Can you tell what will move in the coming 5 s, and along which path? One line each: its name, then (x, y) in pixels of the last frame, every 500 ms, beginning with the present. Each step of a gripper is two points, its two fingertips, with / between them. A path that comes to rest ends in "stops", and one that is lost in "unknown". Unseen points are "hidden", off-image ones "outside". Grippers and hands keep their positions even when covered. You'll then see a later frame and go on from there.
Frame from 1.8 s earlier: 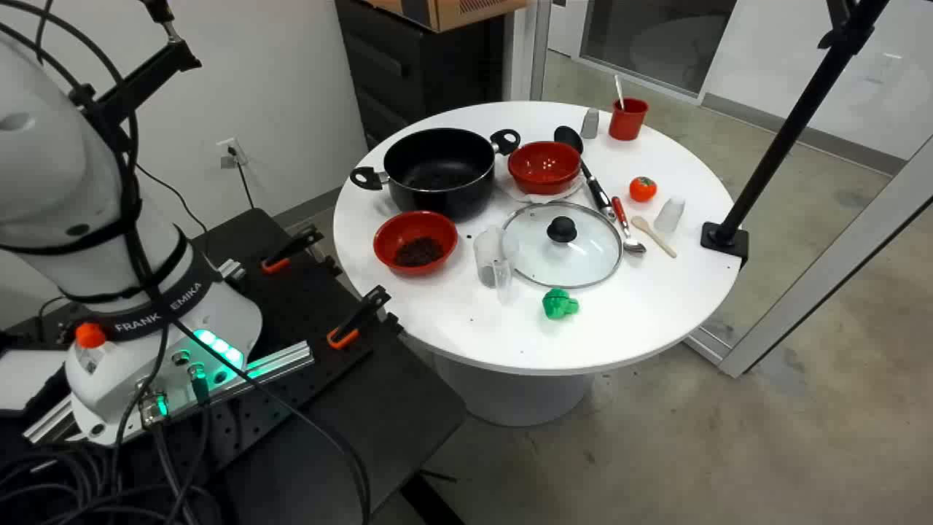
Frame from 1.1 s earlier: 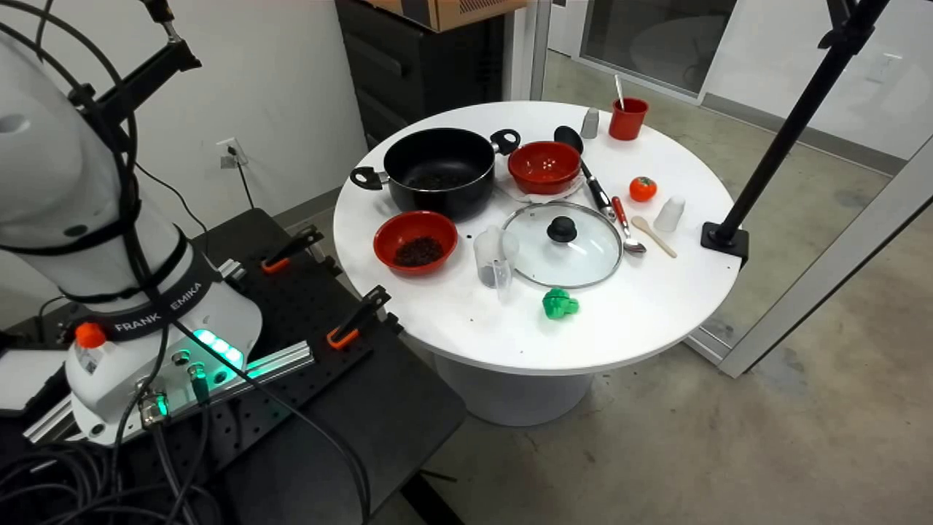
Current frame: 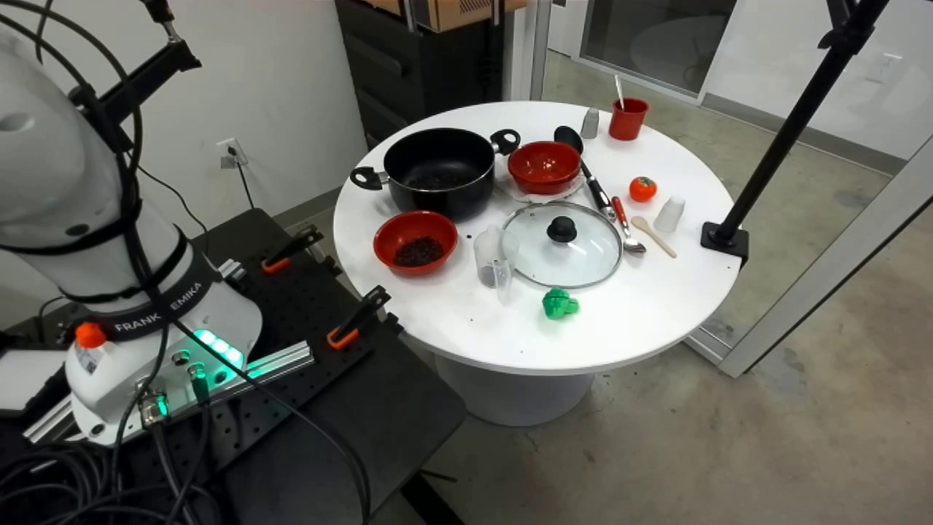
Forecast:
gripper: (496, 25)/(421, 33) (494, 38)/(420, 46) (485, 105)/(419, 105) (526, 172)/(463, 172) (523, 195)/(465, 205) (521, 208)/(464, 215) (519, 208)/(463, 216) (529, 218)/(474, 223) (545, 246)/(491, 250) (548, 262)/(496, 268) (543, 268)/(493, 275)

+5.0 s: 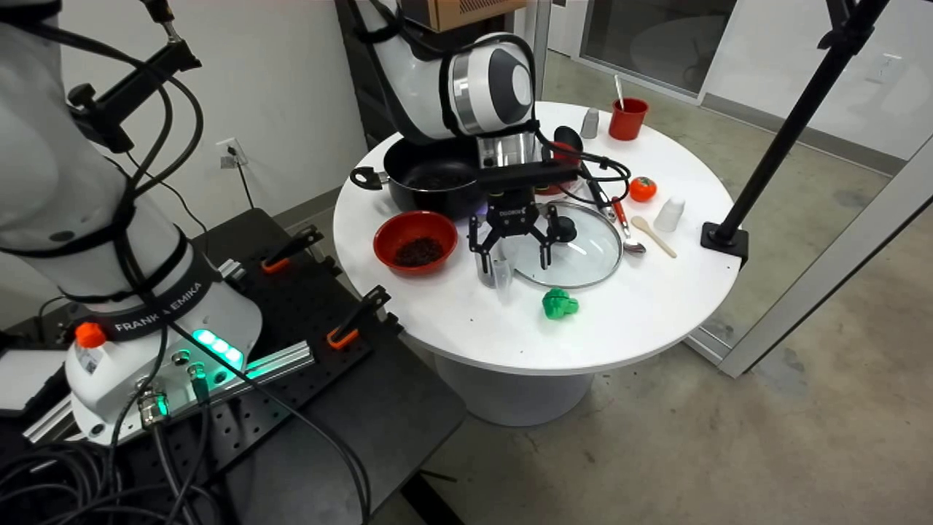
clear plastic measuring cup: (496, 260) (496, 260) (496, 260) (496, 260) (496, 260) (496, 260) (495, 245) (493, 215) (478, 182) (459, 148) (436, 133)
gripper: (543, 268)/(493, 275) (532, 277)/(487, 284) (517, 286)/(499, 289) (527, 280)/(487, 285) (528, 277)/(482, 284) (513, 286)/(494, 289) (506, 278)/(492, 279) (509, 239)/(495, 241) (493, 205)/(480, 208) (473, 162)/(459, 166) (446, 136)/(433, 144)

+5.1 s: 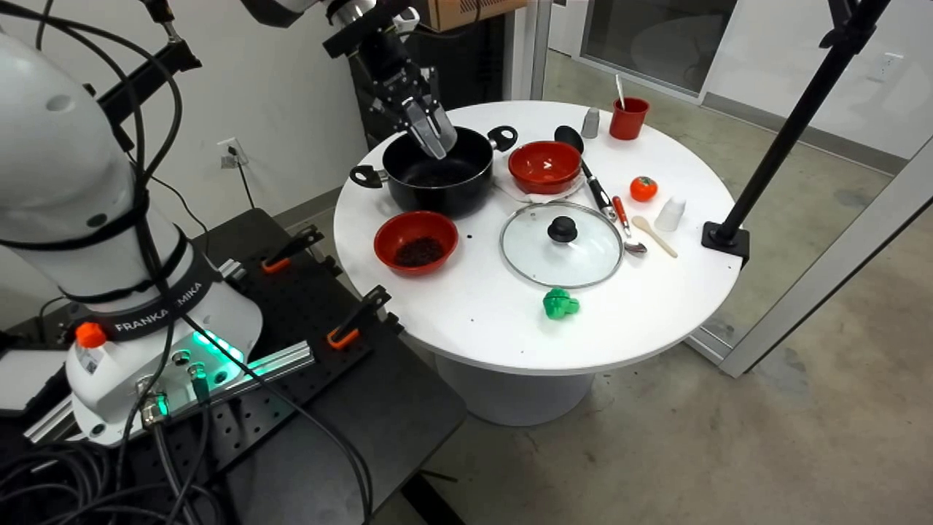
clear plastic measuring cup: (433, 131) (428, 135) (423, 139) (424, 124) (431, 116) (437, 101) (438, 80) (436, 60) (433, 44) (432, 41) (437, 53)
gripper: (439, 138)/(428, 146) (432, 147)/(420, 154) (430, 146)/(419, 154) (422, 131)/(413, 140) (427, 123)/(418, 133) (433, 98)/(428, 112) (430, 74)/(428, 90) (425, 46)/(425, 63) (414, 21)/(417, 39) (409, 17)/(413, 33) (415, 30)/(419, 46)

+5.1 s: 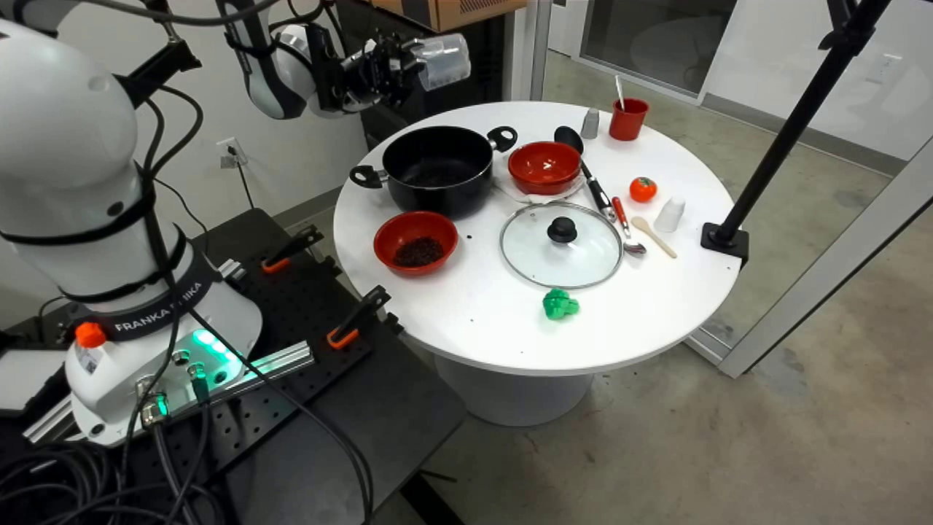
clear plastic measuring cup: (440, 61) (448, 109) (453, 124) (480, 112) (519, 110) (592, 117) (612, 164) (631, 211) (631, 251) (632, 263) (633, 274)
gripper: (422, 42)/(425, 59) (440, 102)/(437, 116) (446, 127)/(440, 139) (469, 124)/(460, 132) (497, 129)/(487, 132) (568, 147)/(557, 147) (601, 185)/(590, 180) (601, 235)/(590, 228) (599, 272)/(589, 264) (598, 293)/(589, 284) (609, 290)/(589, 272)

